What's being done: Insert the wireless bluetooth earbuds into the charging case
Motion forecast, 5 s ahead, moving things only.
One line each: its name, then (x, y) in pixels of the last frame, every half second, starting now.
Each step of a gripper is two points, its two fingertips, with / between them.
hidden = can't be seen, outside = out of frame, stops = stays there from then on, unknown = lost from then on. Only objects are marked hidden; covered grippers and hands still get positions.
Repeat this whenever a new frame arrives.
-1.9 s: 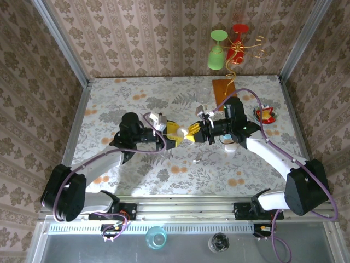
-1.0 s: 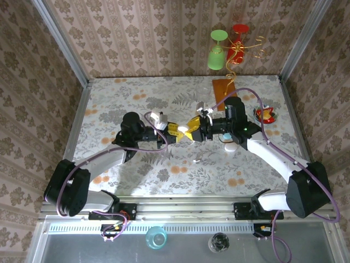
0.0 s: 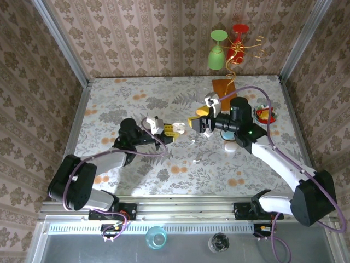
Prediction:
white round charging case: (179, 128) (171, 122) (168, 121) (157, 119) (151, 118) (151, 118) (151, 118) (157, 120) (165, 123) (173, 126) (175, 128)
white earbud: (196, 161) (196, 161) (196, 161) (196, 161) (197, 161) (197, 162) (198, 162) (194, 153) (187, 140) (181, 126) (178, 125)
robot's left gripper: (178, 130)/(179, 133) (171, 125)/(172, 128) (169, 125)/(170, 127) (153, 120)/(154, 123) (151, 119)/(153, 121) (151, 119)/(153, 122) (151, 120)/(153, 122) (151, 120)/(153, 123) (163, 126)/(164, 129) (173, 128)/(173, 131) (176, 132)/(176, 135)
robot's right gripper: (189, 119)/(197, 111) (200, 126)/(210, 126) (190, 141)/(200, 140) (188, 158)/(193, 153) (193, 161)/(195, 157) (194, 161)/(196, 157) (195, 161)/(197, 158) (195, 155)/(197, 153) (190, 122)/(191, 121) (184, 120)/(185, 119) (179, 124)/(179, 123)

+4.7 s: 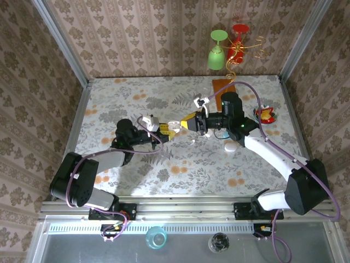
white round charging case: (174, 127) (176, 128) (177, 130) (177, 130) (176, 130) (175, 128) (174, 126) (169, 122) (167, 121) stops
white earbud: (179, 124) (178, 126) (176, 128) (176, 128) (175, 128) (175, 127) (174, 125) (169, 121) (167, 121) stops
robot's left gripper: (174, 129)/(174, 132) (177, 134)/(177, 137) (176, 132)/(177, 135) (176, 132)/(177, 135) (175, 132)/(176, 135) (176, 131)/(176, 134) (175, 130)/(176, 133) (171, 125)/(171, 128) (167, 124)/(168, 126) (168, 125)/(169, 128) (165, 124)/(166, 127)
robot's right gripper: (182, 122)/(182, 121) (178, 123)/(178, 123) (178, 125)/(178, 124) (178, 127)/(178, 126) (178, 126)/(178, 126) (177, 127)/(179, 125) (179, 127)/(181, 122) (182, 122)/(188, 118) (191, 130)/(197, 130) (188, 139)/(197, 137) (191, 140)/(199, 137)

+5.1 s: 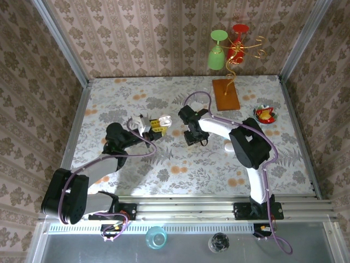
white round charging case: (165, 121) (161, 120) (158, 119) (158, 121) (159, 121) (159, 121) (162, 123) (170, 123) (175, 122) stops
white earbud: (165, 121) (161, 119) (157, 118) (158, 120) (158, 120) (158, 120) (161, 122) (170, 122) (174, 121) hidden hidden
white earbud: hidden hidden (194, 142) (194, 142) (194, 142) (195, 142) hidden hidden (186, 117) (183, 119) (179, 122)
robot's left gripper: (165, 124)/(166, 127) (164, 123)/(165, 126) (158, 122)/(160, 124) (158, 123)/(160, 126) (158, 124)/(160, 126) (159, 124)/(160, 126) (160, 125)/(162, 128) (168, 126)/(170, 128) (175, 125)/(176, 127) stops
robot's right gripper: (192, 142)/(200, 138) (195, 144)/(203, 141) (190, 137)/(199, 134) (192, 139)/(199, 138) (192, 140)/(197, 139) (192, 140)/(197, 139) (193, 140)/(196, 139) (194, 126)/(196, 126) (191, 112)/(193, 112) (179, 115)/(180, 114) (175, 119)/(176, 118)

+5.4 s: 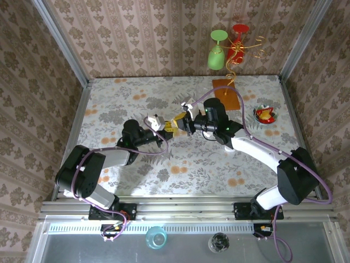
robot's right gripper: (175, 120)/(176, 118) (174, 120)/(175, 118) (173, 122)/(174, 120) (173, 122)/(175, 119) (173, 122)/(176, 119) (177, 117)/(183, 112) (181, 120)/(190, 113) (179, 124)/(188, 117) (176, 125)/(185, 118) stops

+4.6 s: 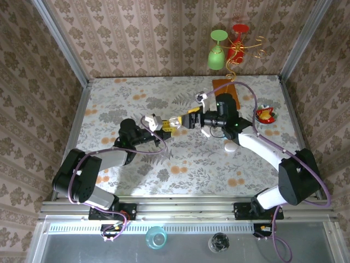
white round charging case: (175, 123) (176, 124) (177, 124) (175, 124) (176, 125) (176, 125) (184, 124) (184, 129) (181, 133) stops
robot's left gripper: (174, 125)/(176, 128) (175, 129)/(176, 131) (176, 127)/(177, 129) (175, 127)/(176, 130) (176, 128)/(177, 131) (176, 126)/(176, 132) (166, 120)/(174, 136) (166, 128)/(175, 145) (165, 129)/(175, 145) (144, 118)/(160, 130) (113, 124)/(132, 128)
robot's right gripper: (179, 118)/(187, 113) (178, 120)/(182, 120) (177, 122)/(179, 121) (179, 123)/(181, 119) (177, 130)/(178, 125) (178, 127)/(179, 125) (188, 118)/(190, 118) (184, 128)/(186, 129) (180, 129)/(187, 131) (200, 115)/(216, 115) (232, 121)/(252, 121)

